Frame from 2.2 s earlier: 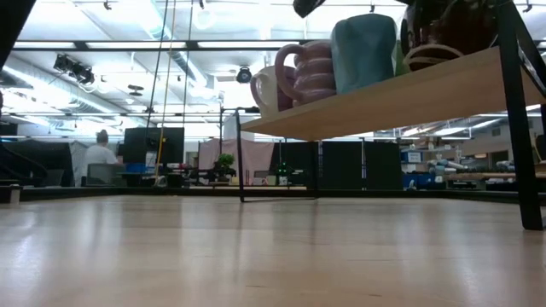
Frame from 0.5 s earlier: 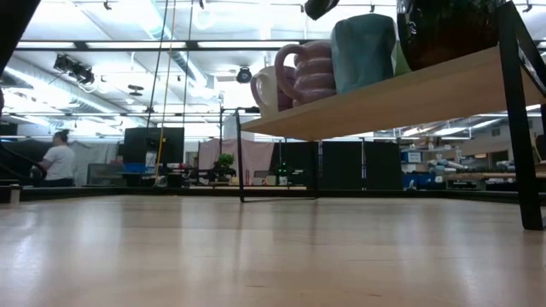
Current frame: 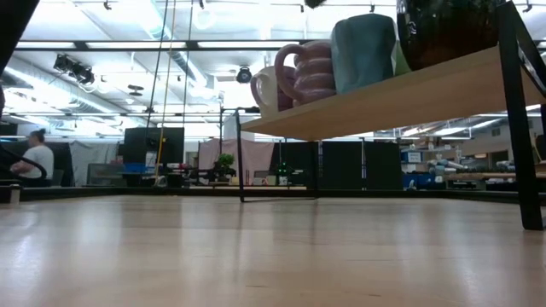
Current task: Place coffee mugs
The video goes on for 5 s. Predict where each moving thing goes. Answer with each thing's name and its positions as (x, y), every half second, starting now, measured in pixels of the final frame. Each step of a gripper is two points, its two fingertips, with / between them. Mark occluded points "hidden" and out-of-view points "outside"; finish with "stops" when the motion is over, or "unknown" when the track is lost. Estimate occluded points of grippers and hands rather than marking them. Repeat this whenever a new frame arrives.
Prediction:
dark green speckled mug: (450, 21) (450, 21) (452, 20) (453, 21) (444, 24) (438, 27) (438, 28) (440, 28) (442, 27) (447, 28) (452, 28)
robot's left gripper: outside outside outside outside outside outside (385, 1)/outside outside (417, 3)/outside (421, 14)/(432, 4) (417, 15)/(428, 5)
robot's right gripper: outside/(481, 6) (506, 1)/(479, 20) (495, 25)/(476, 34) (488, 22)/(474, 30) (480, 20)/(459, 32) (474, 31)/(464, 35) (491, 33)/(475, 38) (485, 32)/(472, 37) (479, 38)/(466, 42) (482, 36)/(471, 41) (477, 24)/(467, 29)

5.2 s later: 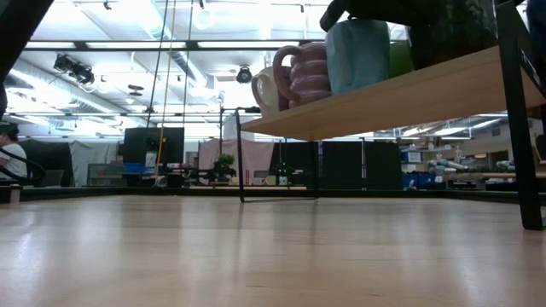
dark green speckled mug: (454, 28) (459, 30) (458, 31) (459, 31) (459, 31) (460, 31) (462, 31) (468, 31) stops
robot's left gripper: (417, 15)/(428, 5) (417, 13)/(428, 3) outside outside outside outside outside outside outside outside outside
robot's right gripper: (481, 27)/(471, 32) (485, 29)/(473, 34) outside/(464, 10) outside/(449, 9) (450, 20)/(447, 35) (445, 29)/(444, 42) (449, 31)/(445, 44) (459, 46)/(456, 56) (464, 53)/(461, 60) (462, 49)/(458, 57) (459, 8)/(455, 23)

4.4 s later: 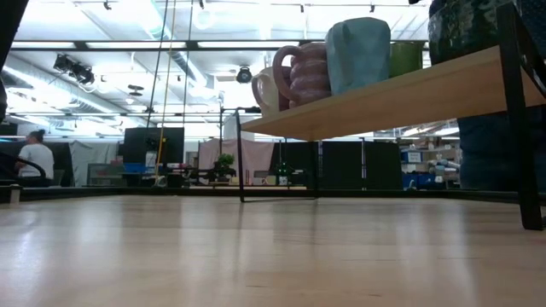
robot's left gripper: outside outside outside outside (238, 1)/outside outside outside outside outside outside outside
robot's right gripper: (462, 51)/(458, 59) (463, 19)/(459, 32) outside outside outside outside outside outside outside outside outside

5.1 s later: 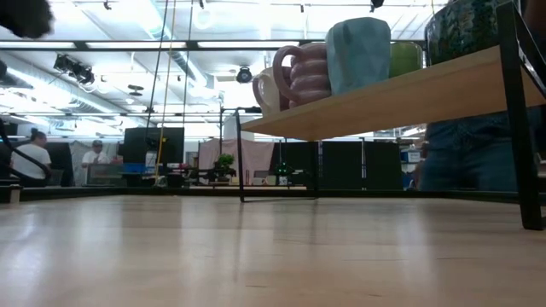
yellow faceted mug: hidden (73, 149) (148, 159) (154, 166) (160, 166) stops
robot's left gripper: outside (103, 140)/(108, 138) (183, 151)/(189, 149) (188, 157)/(204, 151) (196, 134)/(217, 121) (204, 101)/(215, 84) (168, 104)/(164, 90) (140, 114)/(126, 105) (148, 144)/(125, 145) (150, 140)/(127, 139) (154, 157)/(132, 159)

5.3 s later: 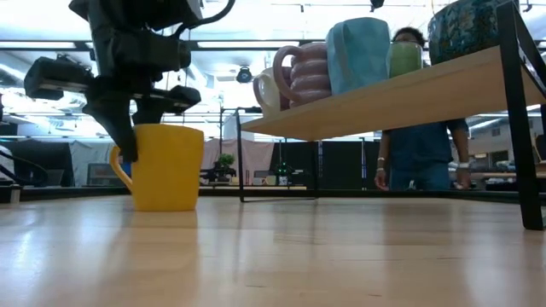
yellow faceted mug: (163, 167) (182, 131) hidden hidden hidden hidden hidden hidden (346, 0) (336, 54) (327, 105)
robot's left gripper: (151, 162)/(137, 163) (170, 130)/(167, 128) (231, 64)/(230, 60) outside outside outside outside outside outside (293, 68)/(293, 62) (345, 78)/(345, 73)

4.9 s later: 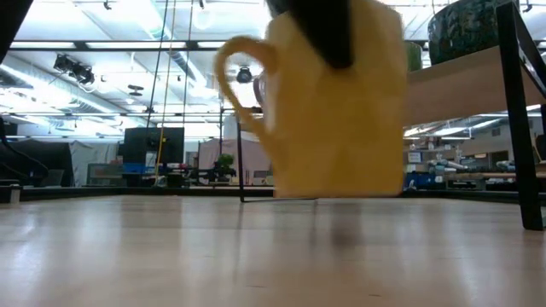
yellow faceted mug: (328, 98) (321, 134) (316, 156) stops
robot's left gripper: (343, 62)/(343, 55) (333, 126)/(334, 125) (330, 130)/(333, 126) (332, 67)/(348, 39) outside outside outside (222, 3)/outside (165, 20)/(152, 7) (155, 3)/outside (156, 19)/(147, 7)
robot's right gripper: outside outside outside outside outside outside outside outside outside outside (303, 7)/(294, 43)

